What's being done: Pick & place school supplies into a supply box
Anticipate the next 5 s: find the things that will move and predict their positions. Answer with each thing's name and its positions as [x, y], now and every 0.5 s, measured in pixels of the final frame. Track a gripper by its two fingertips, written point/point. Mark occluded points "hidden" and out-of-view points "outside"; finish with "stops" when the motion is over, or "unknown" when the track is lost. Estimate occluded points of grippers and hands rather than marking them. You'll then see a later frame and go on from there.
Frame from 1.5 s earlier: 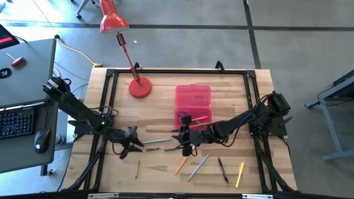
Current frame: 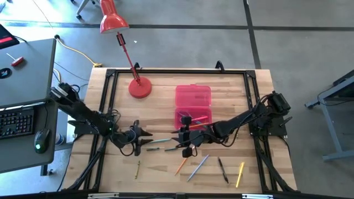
light teal pencil: [157, 141] [157, 141] [157, 141] [158, 140] [163, 138] [172, 143] [191, 121] [193, 117] [190, 113] stops
robot's left gripper: [153, 135]/[153, 141] [157, 137]/[158, 142] [157, 136]/[158, 141] [160, 139]/[161, 140] [166, 135]/[166, 135] [178, 143]/[177, 144] [194, 123]/[194, 124] [197, 117]/[197, 118] [195, 114]/[196, 117] [192, 111]/[193, 115] [179, 113]/[180, 115]
robot's right gripper: [172, 138]/[172, 135] [172, 139]/[172, 135] [172, 139]/[172, 135] [172, 139]/[172, 135] [175, 149]/[175, 145] [177, 151]/[177, 147] [186, 145]/[188, 142] [195, 148]/[196, 145] [194, 150]/[196, 147] [193, 155]/[194, 151] [192, 152]/[193, 149]

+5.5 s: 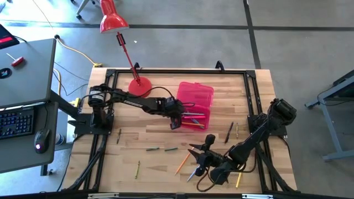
tan crayon: [237, 130] [237, 130] [237, 130] hidden hidden hidden hidden hidden [244, 137] stops
robot's left gripper: [180, 114]/[180, 115] [183, 115]/[183, 118] [167, 107]/[168, 110] [148, 114]/[149, 117] [147, 111]/[148, 114] [146, 111]/[147, 113] [146, 111]/[147, 114] [146, 112]/[147, 114] [146, 112]/[147, 114] [146, 112]/[147, 114] [137, 112]/[138, 114]
robot's right gripper: [189, 150]/[190, 146] [191, 153]/[192, 149] [212, 146]/[213, 142] [232, 140]/[232, 137] [226, 141]/[225, 138] [227, 142]/[227, 139] [225, 142]/[224, 139] [214, 146]/[214, 145] [190, 136]/[190, 136] [181, 115]/[181, 115] [181, 114]/[182, 112]

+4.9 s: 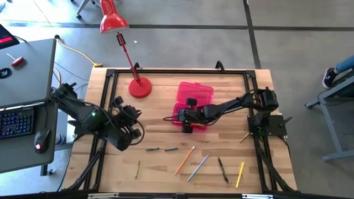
robot's left gripper: [140, 110]/[141, 112] [125, 121]/[127, 122] [121, 130]/[123, 130] [119, 134]/[121, 134] [119, 134]/[121, 134] [132, 131]/[134, 131] [147, 133]/[148, 134] [156, 142]/[157, 144] [157, 138]/[158, 140] stops
robot's right gripper: [182, 114]/[182, 113] [180, 119]/[181, 116] [180, 121]/[181, 118] [180, 124]/[181, 121] [180, 126]/[181, 123] [179, 126]/[180, 123] [175, 140]/[175, 136] [176, 149]/[176, 146] [172, 151]/[171, 148] [172, 148]/[172, 148] [180, 128]/[180, 128]

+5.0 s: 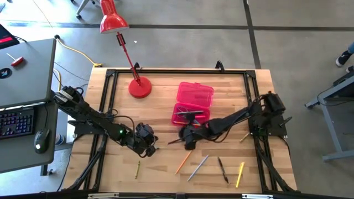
robot's left gripper: [158, 138]/[159, 139] [156, 141]/[157, 142] [150, 140]/[152, 141] [145, 135]/[146, 136] [156, 134]/[157, 136] [160, 143]/[160, 148] [156, 146]/[156, 152] [156, 144]/[158, 149] [154, 145]/[155, 149] [154, 145]/[154, 147] [170, 138]/[170, 139]
robot's right gripper: [180, 128]/[180, 128] [191, 114]/[191, 113] [187, 116]/[188, 114] [184, 123]/[185, 119] [181, 134]/[182, 131] [179, 136]/[179, 133] [178, 136]/[179, 133] [178, 136]/[179, 133] [178, 138]/[179, 134] [178, 138]/[179, 135] [179, 150]/[179, 146]

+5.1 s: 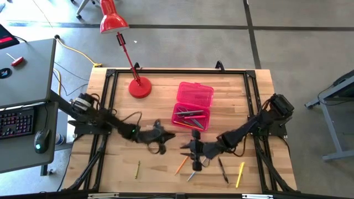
orange pencil: [185, 160] [185, 160] [185, 160] [185, 160] [185, 160] [185, 160] [184, 161] [185, 156] [194, 127] [192, 113] [193, 111]
robot's left gripper: [175, 134]/[175, 135] [188, 110]/[189, 111] [192, 113]/[192, 114] [195, 111]/[196, 115] [197, 103]/[198, 108] [174, 107]/[173, 114] [167, 123]/[165, 131] [167, 123]/[164, 131] [167, 123]/[165, 131] [167, 120]/[166, 128] [167, 120]/[166, 128]
robot's right gripper: [181, 154]/[181, 149] [190, 160]/[191, 156] [194, 157]/[194, 153] [194, 156]/[194, 152] [194, 156]/[193, 153] [187, 160]/[186, 158] [186, 162]/[184, 160] [183, 165]/[183, 165] [186, 126]/[186, 126] [189, 113]/[189, 113] [189, 114]/[190, 111]

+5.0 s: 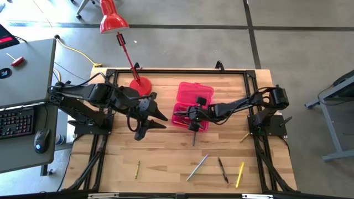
tan crayon: [244, 137] [244, 137] hidden hidden hidden hidden hidden hidden hidden hidden [196, 119]
robot's right gripper: [189, 114]/[190, 111] [209, 129]/[209, 125] [243, 140]/[243, 137] [248, 141]/[247, 139] [246, 140]/[246, 138] [241, 141]/[241, 140] [239, 141]/[239, 141] [218, 138]/[218, 138] [194, 118]/[194, 118] [196, 122]/[196, 121] [190, 132]/[189, 128]

